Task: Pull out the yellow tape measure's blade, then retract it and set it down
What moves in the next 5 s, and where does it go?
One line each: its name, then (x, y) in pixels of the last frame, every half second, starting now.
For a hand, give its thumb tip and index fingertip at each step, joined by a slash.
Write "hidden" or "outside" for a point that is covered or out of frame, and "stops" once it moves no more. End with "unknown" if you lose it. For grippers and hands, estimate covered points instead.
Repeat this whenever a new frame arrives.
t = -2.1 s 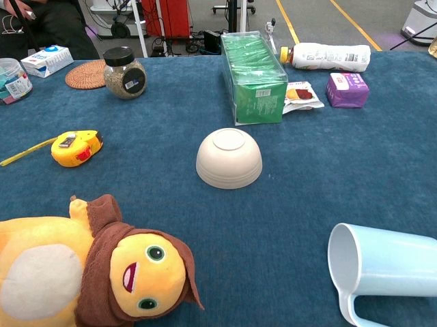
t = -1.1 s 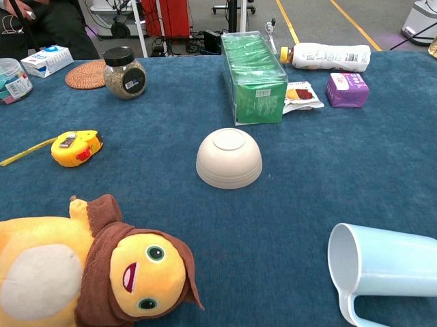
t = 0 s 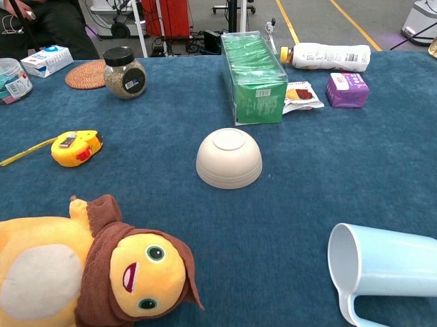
yellow tape measure: (76, 148) (76, 148) (76, 148) (76, 148) (76, 148) (77, 148) (80, 145) (51, 133) (44, 132) (69, 142) (69, 144)
left robot hand: outside (14, 152)/(49, 100) (49, 163)/(78, 119) (59, 166)/(82, 129) (55, 164)/(73, 131) (59, 162)/(71, 131) (65, 161)/(76, 128) (37, 143)/(48, 113) (30, 138)/(48, 104) (54, 146)/(80, 104) (51, 141)/(65, 105)

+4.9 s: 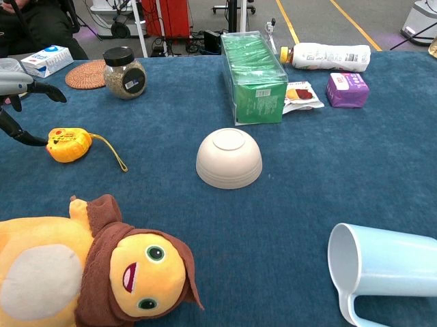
yellow tape measure: (69, 144) (69, 144) (67, 145) (58, 150) (55, 155) (55, 155) (58, 154) (68, 151) stops
left robot hand: (47, 143)/(66, 102) (74, 129)/(64, 125) (71, 136)/(62, 131) (47, 151)/(39, 143) (31, 163)/(27, 148) (16, 159)/(40, 113) (35, 163)/(59, 115) (67, 164)/(89, 119) (61, 166)/(82, 123) (68, 167)/(81, 135) (71, 166)/(83, 136)

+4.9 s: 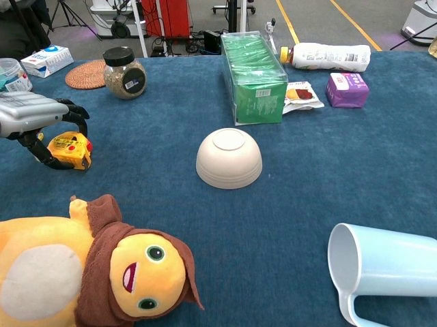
yellow tape measure: (70, 151) (67, 151) (67, 146) (77, 131) (102, 106) (138, 88) (176, 82) (212, 80) (225, 84) (241, 85) (255, 89)
left robot hand: (73, 166)/(85, 137) (63, 167)/(76, 133) (66, 162)/(75, 128) (76, 147)/(86, 114) (99, 122)/(114, 86) (134, 103)/(152, 67) (171, 98)/(188, 62) (209, 95)/(221, 59) (226, 99)/(231, 62) (243, 100)/(244, 64) (257, 104)/(255, 68)
right robot hand: outside outside outside outside outside (368, 135)/(353, 46) (336, 125)/(335, 37) (290, 105)/(308, 29) (285, 101)/(308, 30) (274, 106)/(298, 37) (274, 104)/(299, 38)

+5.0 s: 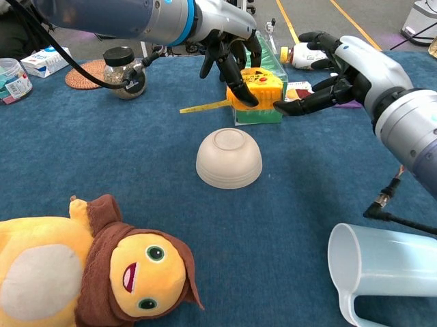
yellow tape measure: (255, 89) (254, 93) (254, 95) (244, 94) (239, 94) (237, 96) (224, 95) (192, 91) (160, 86) (138, 90) (122, 80)
left robot hand: (257, 104)/(255, 68) (257, 108)/(253, 73) (251, 108)/(247, 74) (241, 107)/(239, 73) (235, 107)/(234, 74) (234, 109)/(233, 75) (220, 108)/(221, 74) (187, 105)/(192, 70) (153, 100)/(162, 65) (131, 104)/(142, 69) (114, 94)/(127, 60)
right robot hand: (274, 104)/(299, 38) (272, 103)/(298, 41) (279, 102)/(305, 40) (299, 83)/(301, 51) (310, 75)/(302, 64) (314, 73)/(306, 69) (327, 71)/(320, 67) (351, 69)/(345, 64) (381, 71)/(379, 63) (414, 71)/(412, 63) (436, 73)/(434, 64)

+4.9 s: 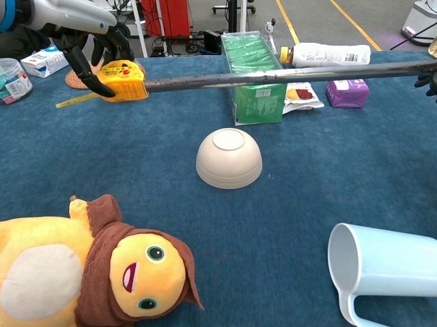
yellow tape measure: (122, 81) (123, 76) (146, 72) (184, 70) (211, 74) (190, 78) (154, 88) (115, 112) (92, 138) (128, 147) (128, 147)
left robot hand: (114, 95)/(127, 61) (115, 90)/(127, 55) (138, 86)/(149, 51) (177, 84)/(184, 49) (204, 87)/(208, 52) (185, 86)/(190, 52) (149, 93)/(156, 59) (109, 116)/(116, 84) (89, 139)/(92, 112) (69, 122)/(81, 93) outside
right robot hand: (436, 74)/(434, 65) (436, 72)/(436, 63) (432, 71)/(433, 61) (389, 62)/(390, 49) (340, 77)/(344, 43) (354, 81)/(364, 33) (382, 81)/(394, 28) (400, 83)/(410, 29) (409, 80)/(420, 27) (425, 72)/(436, 24) outside

